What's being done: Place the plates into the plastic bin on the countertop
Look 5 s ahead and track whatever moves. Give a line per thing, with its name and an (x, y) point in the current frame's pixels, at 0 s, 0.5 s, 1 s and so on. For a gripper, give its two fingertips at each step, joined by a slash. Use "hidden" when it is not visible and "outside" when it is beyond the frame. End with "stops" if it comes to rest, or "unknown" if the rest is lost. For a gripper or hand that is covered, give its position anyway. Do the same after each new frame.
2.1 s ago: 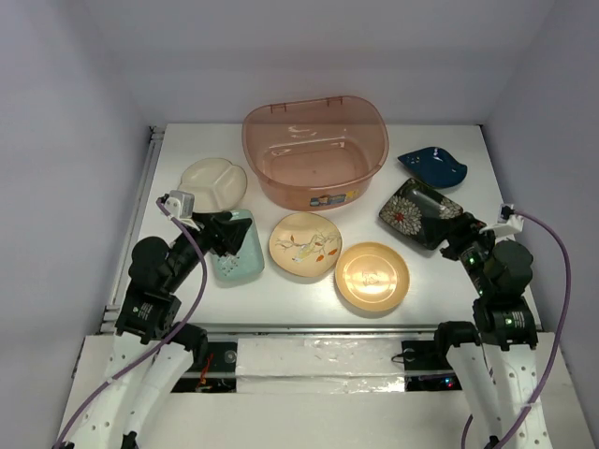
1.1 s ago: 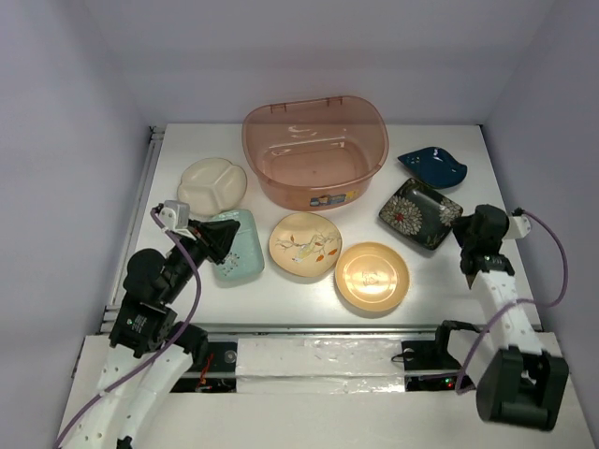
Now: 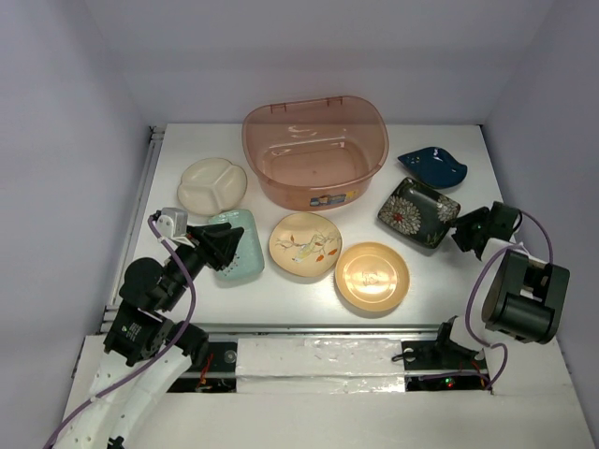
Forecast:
black square floral plate: (419, 213) (419, 213) (417, 210) (418, 211) (427, 210) (431, 184) (395, 140) (341, 123) (318, 152) (315, 166) (315, 166)
robot's right gripper: (447, 221)/(451, 233) (443, 219)/(448, 229) (441, 219)/(445, 226) (441, 220)/(441, 220) (453, 217)/(453, 217) (463, 206)/(463, 206) (418, 151)/(418, 151) (370, 121)/(370, 121) (342, 159)/(342, 159) (333, 152)/(344, 159) (336, 132)/(343, 136)

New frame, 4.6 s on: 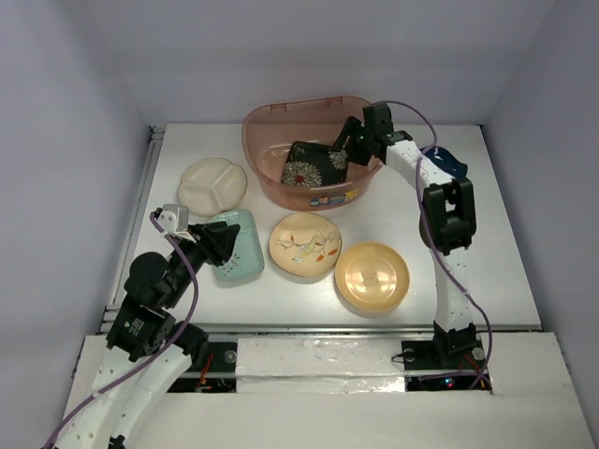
dark blue leaf-shaped plate: (433, 166) (433, 166) (433, 166) (433, 166) (433, 166) (433, 166) (433, 166) (432, 166) (435, 167) (431, 133) (383, 117)
robot's right gripper: (330, 150)/(345, 159) (342, 120)/(342, 120) (459, 130)/(460, 131) (456, 176)/(459, 190) (445, 181)/(447, 194) (444, 179)/(444, 188) (443, 185)/(443, 192) (443, 181)/(443, 183) (449, 184)/(449, 185) (471, 151)/(472, 152) (394, 128)/(394, 129)

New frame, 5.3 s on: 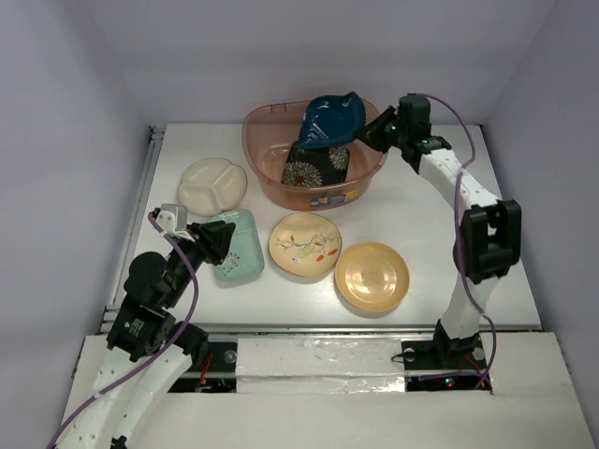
dark blue leaf-shaped plate: (332, 122) (314, 138) (313, 158) (314, 162) stops
round yellow plate: (373, 276) (373, 276) (373, 276) (373, 276) (373, 276) (373, 276) (373, 274) (376, 264) stops
robot's right gripper: (355, 133)/(355, 133) (334, 144)/(335, 144) (334, 159)/(336, 161) (327, 134)/(343, 146) (366, 118)/(366, 118) (378, 233)/(378, 233) (368, 242)/(380, 246) (366, 233)/(377, 238) (380, 201)/(388, 205) (336, 266)/(356, 266) (338, 277)/(350, 275)

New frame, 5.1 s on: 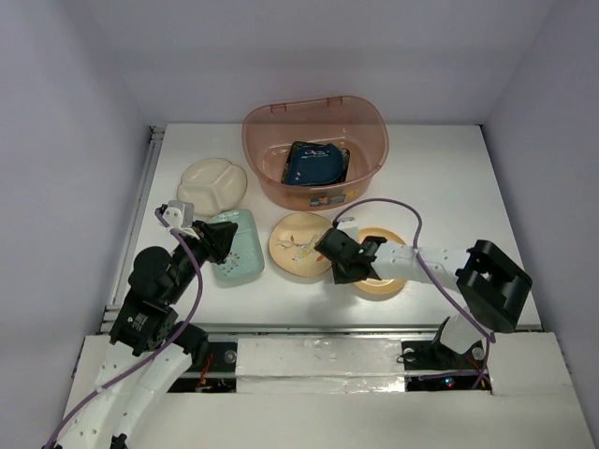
round yellow plate: (376, 261) (390, 267) (382, 127) (339, 130) (310, 149) (314, 159) stops
beige plate with bird pattern: (305, 244) (305, 244) (305, 244) (305, 244) (305, 244) (305, 244) (305, 244) (306, 245) (311, 244) (325, 209) (312, 148)
robot's right gripper: (341, 276)/(350, 275) (358, 267)/(358, 267) (346, 138)/(346, 138) (285, 127)/(285, 127) (283, 155)/(289, 152) (312, 139)/(314, 138) (340, 236)/(354, 238) (331, 246)/(338, 248) (346, 249)/(346, 249) (361, 197)/(361, 197) (342, 135)/(342, 135)

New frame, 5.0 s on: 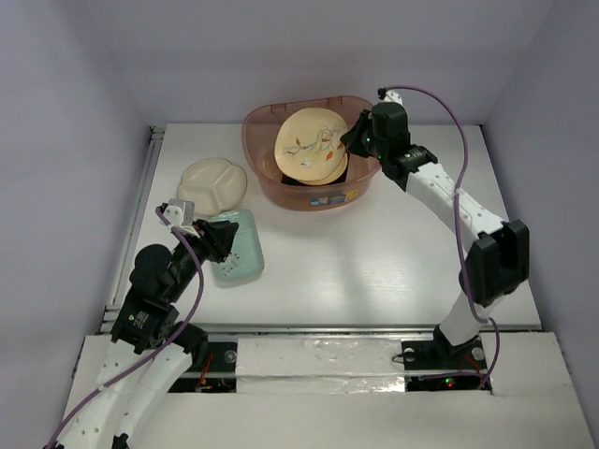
round yellow plate: (314, 158) (315, 154) (317, 145) stops
beige plate with bird pattern: (312, 144) (316, 157) (318, 161) stops
mint green rectangular plate: (236, 246) (236, 246) (236, 246) (236, 246) (236, 246) (235, 247) (236, 245) (263, 214) (305, 152) (319, 159) (322, 163)
robot's left gripper: (229, 221)/(236, 222) (229, 221)/(236, 222) (228, 221)/(236, 222) (228, 221)/(235, 222) (230, 221)/(233, 221) (229, 221)/(235, 222) (229, 221)/(235, 222) (206, 218)/(219, 218) (200, 218)/(216, 218) (203, 217)/(219, 218) (206, 217)/(220, 217)
robot's right gripper: (342, 137)/(342, 137) (342, 155)/(342, 155) (339, 150)/(351, 156) (359, 117)/(359, 117) (268, 229)/(274, 229) (256, 250)/(266, 249) (256, 260)/(256, 260) (275, 219)/(275, 219) (332, 148)/(332, 148) (334, 162)/(337, 163) (345, 131)/(346, 132)

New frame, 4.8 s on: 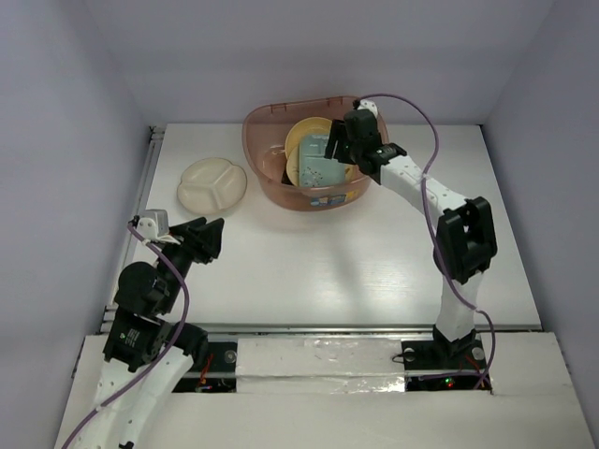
cream divided plate: (212, 186) (212, 186) (212, 186) (212, 186) (212, 186) (212, 186) (214, 184) (210, 186) (190, 179) (188, 147) (254, 131)
robot's left gripper: (204, 217)/(220, 218) (213, 216)/(216, 216) (220, 214)/(222, 214) (204, 205)/(216, 202) (176, 211)/(189, 201) (172, 218)/(184, 203) (186, 207)/(192, 199) (187, 202)/(189, 199) (162, 198)/(164, 195) (164, 177)/(166, 173) (213, 137)/(215, 134)
robot's right gripper: (328, 149)/(347, 152) (316, 134)/(316, 134) (304, 211)/(304, 211) (316, 201)/(316, 201) (324, 199)/(336, 195) (324, 201)/(337, 196) (321, 203)/(334, 198) (323, 200)/(336, 197) (333, 195)/(346, 193) (338, 192)/(352, 191) (341, 192)/(355, 191)

